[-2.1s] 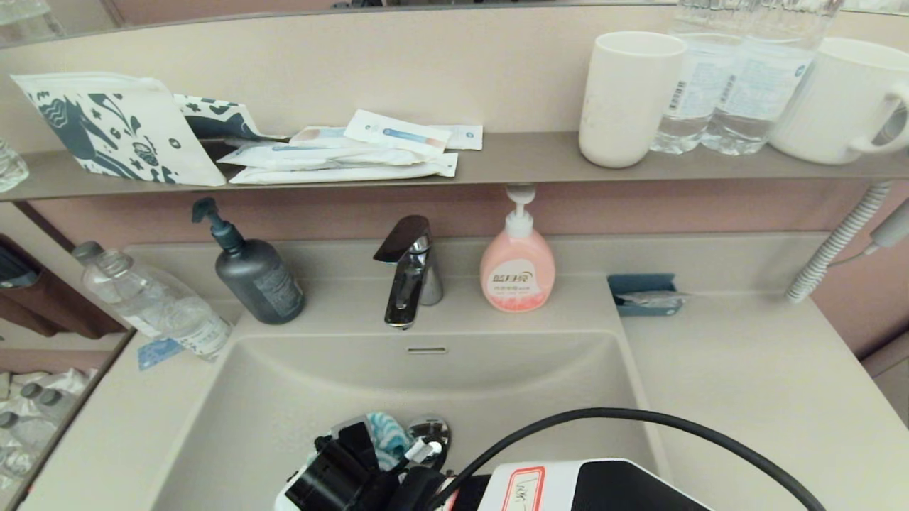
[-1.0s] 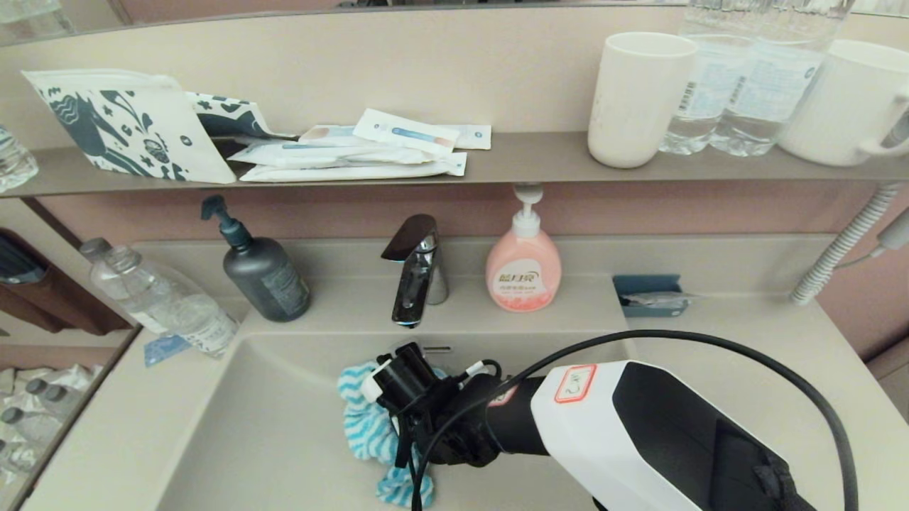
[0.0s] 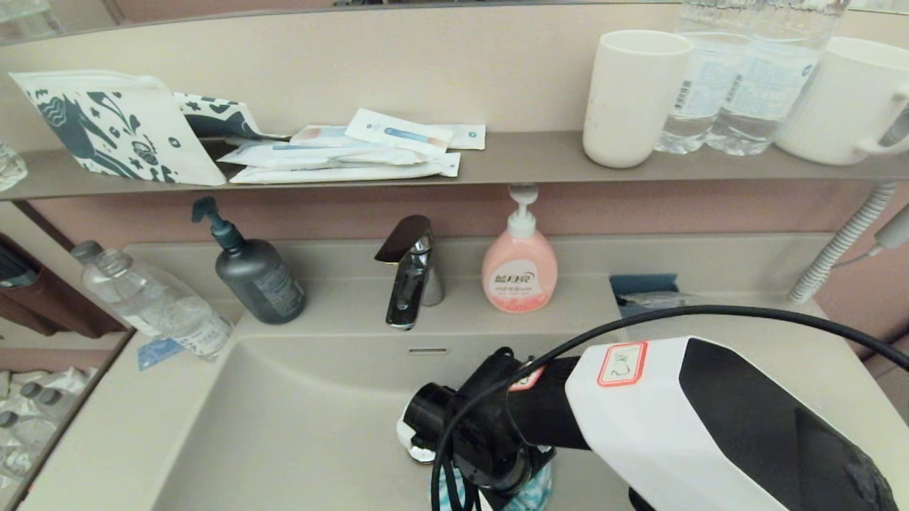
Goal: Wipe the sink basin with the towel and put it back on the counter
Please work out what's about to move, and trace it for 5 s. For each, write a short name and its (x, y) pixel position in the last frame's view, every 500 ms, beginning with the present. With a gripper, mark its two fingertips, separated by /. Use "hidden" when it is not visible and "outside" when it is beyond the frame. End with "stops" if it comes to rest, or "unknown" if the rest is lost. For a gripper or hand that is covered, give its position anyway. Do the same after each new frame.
blue and white zigzag towel: (486, 483) (429, 500) (369, 489) (345, 468) (368, 448) (396, 441) (423, 434) (452, 425) (485, 414) (517, 403) (547, 387)
robot's right gripper: (506, 483)/(513, 476) outside outside (366, 468)/(374, 462) (410, 423)/(418, 419) (456, 402)/(463, 399) (452, 407)/(459, 403) (461, 381)/(469, 378) (497, 367)/(505, 364) (528, 354)/(535, 351) (553, 333)/(560, 330)

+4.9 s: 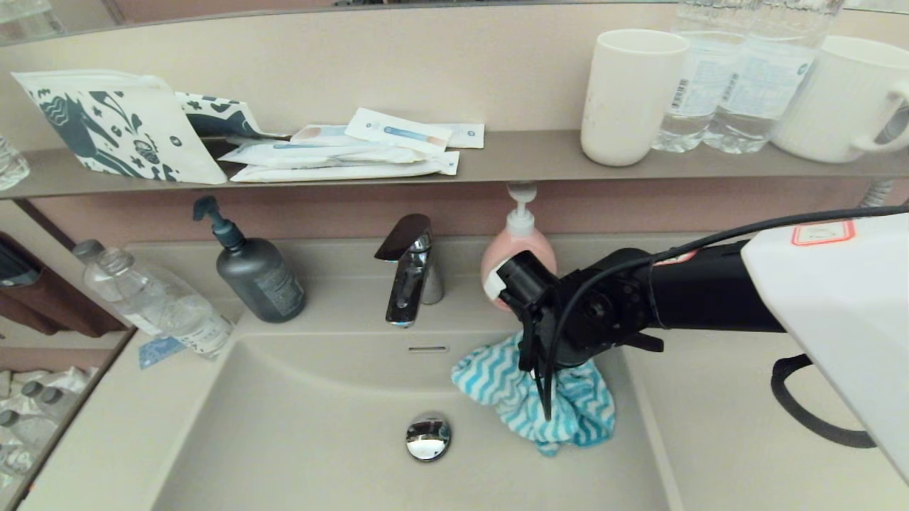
blue and white zigzag towel: (541, 393) (563, 372) (595, 369) (721, 379) (835, 393) (803, 381) (771, 383) (754, 399) (758, 401) (763, 398) (765, 395)
robot's right gripper: (546, 339)/(554, 336) (566, 329)/(574, 326) (608, 337)/(618, 333) (748, 345)/(762, 342) (889, 370)/(903, 368) (856, 378)/(870, 378) (781, 365)/(792, 365) (764, 397)/(775, 398) (770, 399)/(781, 400) (758, 393)/(809, 397) (770, 376)/(852, 382)

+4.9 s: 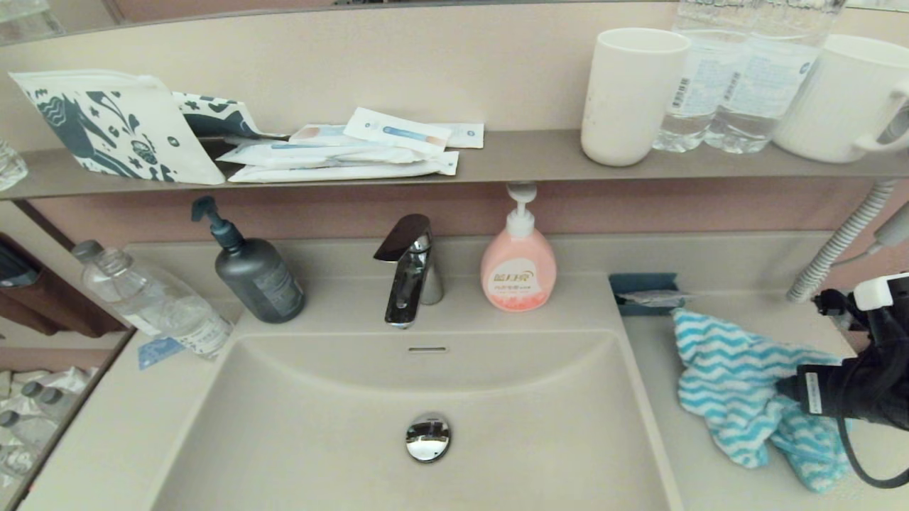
robot's right gripper: (761, 381)/(836, 386) (791, 354)/(886, 360) (806, 333)/outside (836, 338)/(903, 342) (897, 358)/(899, 358) outside outside outside outside outside outside

